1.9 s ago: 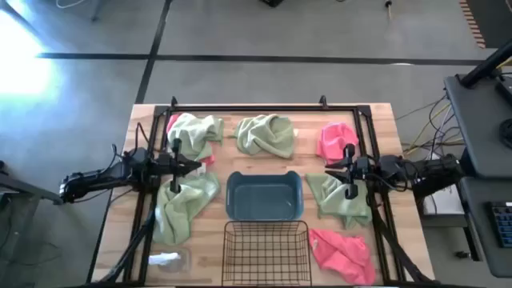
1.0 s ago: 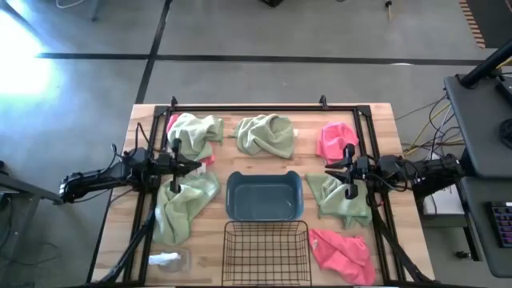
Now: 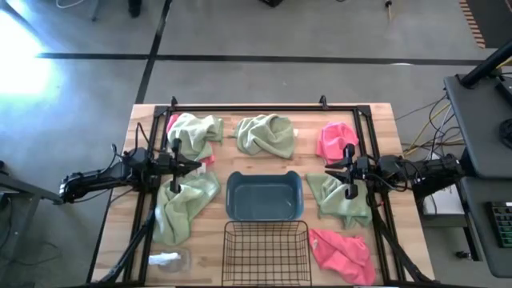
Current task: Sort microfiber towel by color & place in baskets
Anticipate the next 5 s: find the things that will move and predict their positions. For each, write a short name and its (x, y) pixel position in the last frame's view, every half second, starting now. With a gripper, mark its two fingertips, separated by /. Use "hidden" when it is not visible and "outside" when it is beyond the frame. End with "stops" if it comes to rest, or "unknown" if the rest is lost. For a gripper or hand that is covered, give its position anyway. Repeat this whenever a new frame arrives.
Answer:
robot's left gripper: (202, 165)/(202, 165) (202, 165)/(202, 165) (202, 165)/(202, 165) (202, 165)/(202, 165) (202, 165)/(202, 165) (202, 165)/(202, 165) (202, 165)/(202, 165) (201, 156)/(201, 156) (201, 156)/(201, 156) (201, 156)/(201, 156) (197, 151)/(197, 151)
robot's right gripper: (324, 172)/(324, 169) (324, 172)/(324, 169) (324, 172)/(325, 168) (325, 172)/(325, 168) (325, 168)/(325, 166) (325, 167)/(325, 165) (325, 167)/(325, 165) (325, 167)/(325, 165) (325, 167)/(325, 165) (325, 167)/(325, 165) (330, 154)/(330, 152)

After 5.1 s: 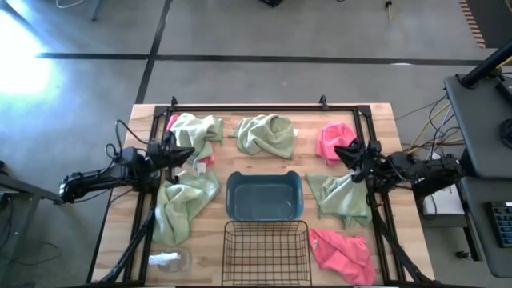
robot's left gripper: (195, 149)/(195, 149) (182, 140)/(182, 140) (194, 140)/(194, 140) (202, 146)/(202, 147) (200, 153)/(200, 153) (195, 149)/(196, 149) (186, 133)/(186, 133) (189, 144)/(189, 144) (190, 146)/(190, 147) (188, 143)/(191, 147) (190, 142)/(193, 146)
robot's right gripper: (333, 150)/(333, 148) (336, 142)/(336, 141) (340, 142)/(340, 141) (343, 143)/(344, 141) (350, 145)/(352, 142) (357, 146)/(359, 144) (357, 148)/(359, 146) (357, 148)/(359, 146) (347, 150)/(350, 147) stops

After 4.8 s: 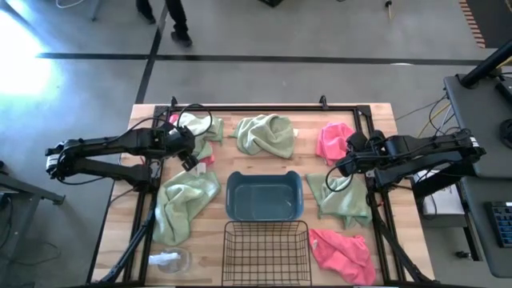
robot's left gripper: (188, 143)/(191, 147) (195, 138)/(199, 142) (211, 135)/(215, 138) (215, 142)/(218, 146) (207, 130)/(209, 134) (202, 128)/(205, 132) (202, 136)/(204, 140) (201, 139)/(203, 143) (201, 137)/(202, 138) (203, 138)/(203, 138) (212, 122)/(212, 122)
robot's right gripper: (347, 150)/(349, 148) (347, 150)/(349, 148) (347, 150)/(349, 148) (345, 150)/(348, 148) (336, 152)/(339, 151) (334, 153)/(337, 151) stops

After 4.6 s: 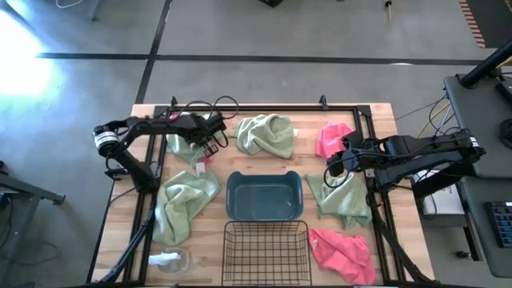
light green towel: (192, 138) (205, 137) (218, 136) (233, 142) (255, 171) (269, 201) (268, 225) (268, 257) (274, 268) (272, 256) (268, 261)
robot's left gripper: (204, 136)/(204, 136) (213, 120)/(213, 120) (213, 112)/(213, 112) (228, 118)/(228, 118) (250, 148)/(250, 148) (261, 182)/(261, 182) (262, 217)/(262, 217) (263, 253)/(263, 253) (265, 254)/(265, 254) (265, 249)/(266, 255) (252, 218)/(254, 224)

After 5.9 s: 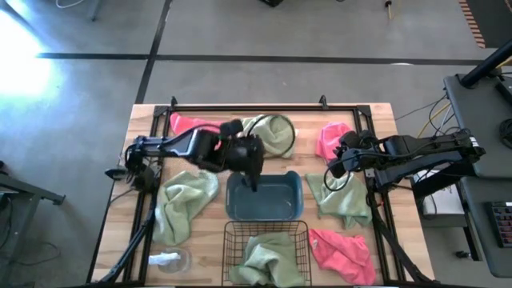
robot's left gripper: (255, 146)/(257, 151) (263, 140)/(264, 145) (257, 130)/(258, 135) (256, 131)/(257, 134) (250, 126)/(252, 129) (252, 130)/(254, 135) (249, 121)/(253, 128) (242, 126)/(245, 134) (241, 127)/(245, 135) (247, 124)/(250, 132) (254, 120)/(256, 128)

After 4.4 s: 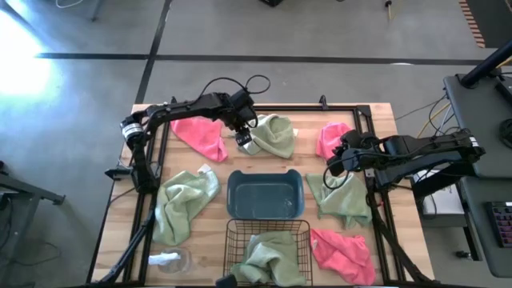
robot's left gripper: (245, 126)/(248, 134) (254, 120)/(256, 128) (255, 115)/(257, 123) (260, 114)/(261, 123) (262, 121)/(263, 129) (260, 117)/(262, 123) (260, 120)/(262, 126) (262, 121)/(264, 126) (269, 121)/(269, 121) (270, 118)/(270, 118) (268, 116)/(268, 116)

